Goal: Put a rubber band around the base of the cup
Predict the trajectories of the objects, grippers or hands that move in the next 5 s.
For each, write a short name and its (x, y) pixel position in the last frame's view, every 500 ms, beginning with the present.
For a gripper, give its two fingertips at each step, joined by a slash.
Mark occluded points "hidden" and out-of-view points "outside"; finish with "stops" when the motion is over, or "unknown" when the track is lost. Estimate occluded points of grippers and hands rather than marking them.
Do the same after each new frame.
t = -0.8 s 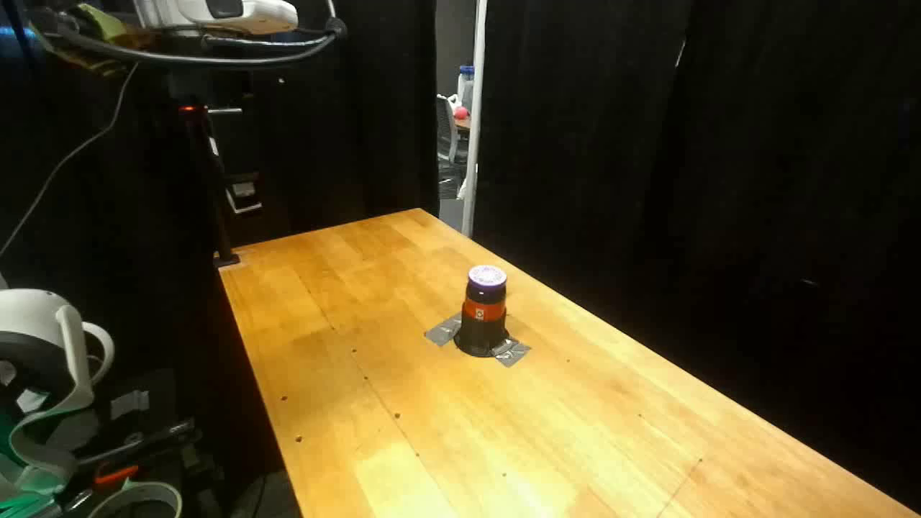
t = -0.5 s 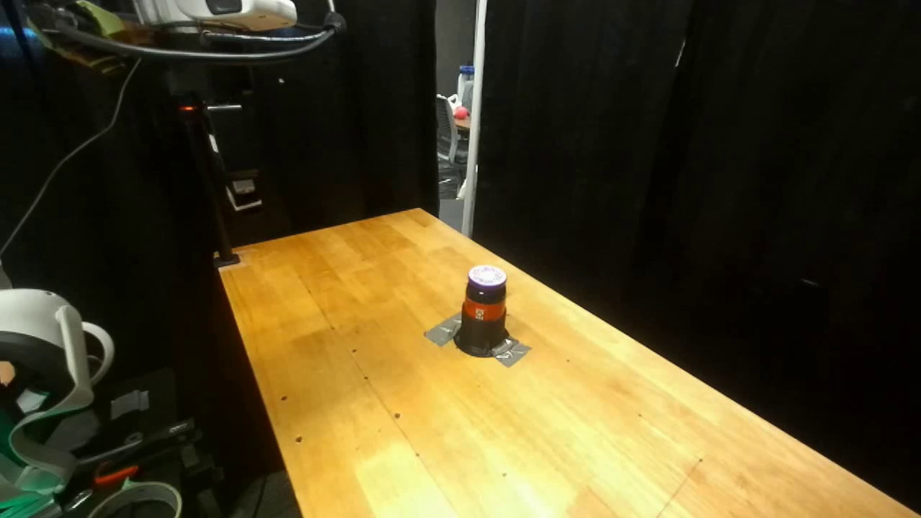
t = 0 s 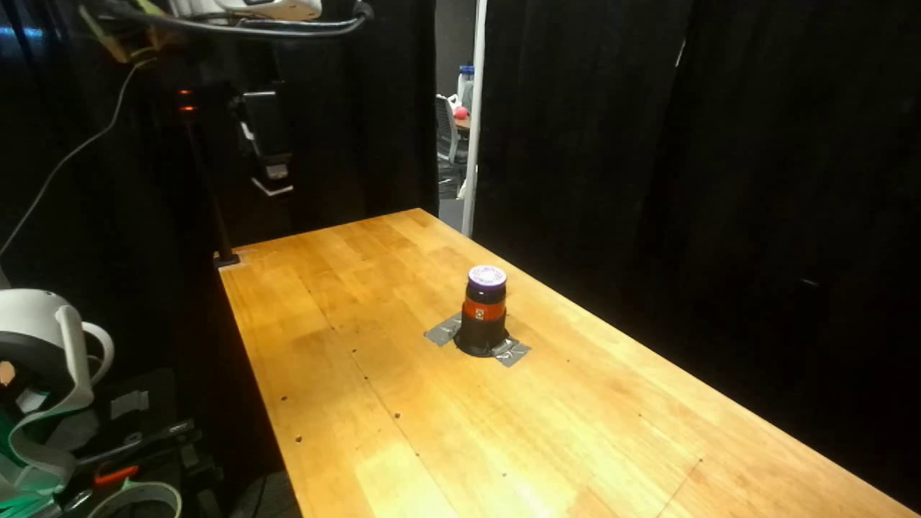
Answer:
rubber band: (271, 186) (377, 173) (433, 212) (486, 255) (489, 283) (494, 286) (495, 286) (491, 290) (488, 294) (483, 297) (477, 304)
gripper: (284, 200)/(268, 190) (397, 181)/(367, 176) (485, 216)/(453, 206) (506, 266)/(475, 249) (504, 293)/(476, 272) (510, 297)/(483, 277) (516, 297)/(490, 277) (523, 299)/(499, 280) (503, 302)/(476, 280) (496, 310)/(471, 285) (474, 324)/(452, 296)

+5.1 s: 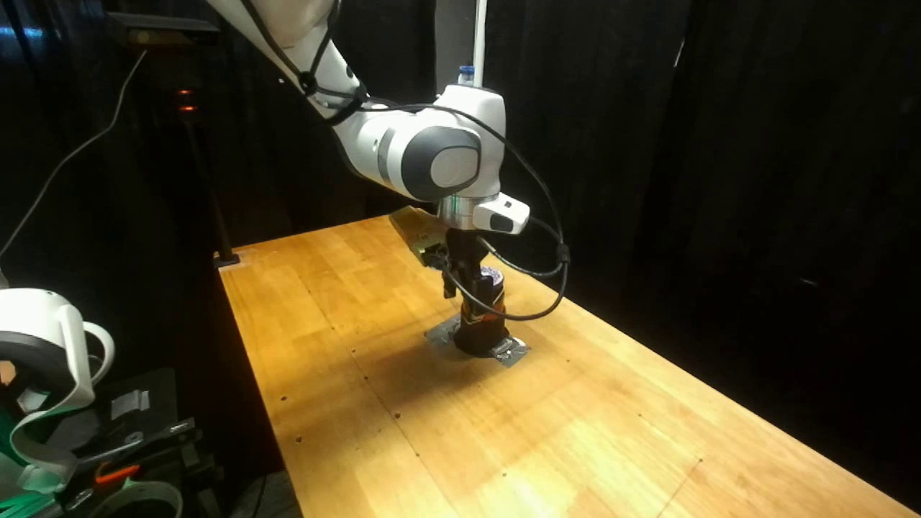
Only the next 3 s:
rubber band: (476, 305) (472, 308) (479, 297) (485, 286) stops
gripper: (472, 327)/(450, 298) (459, 330)/(448, 310) (460, 306)/(459, 304) (472, 272)/(470, 269) (452, 260)/(451, 257) (401, 277)/(392, 263) (301, 279)/(287, 255)

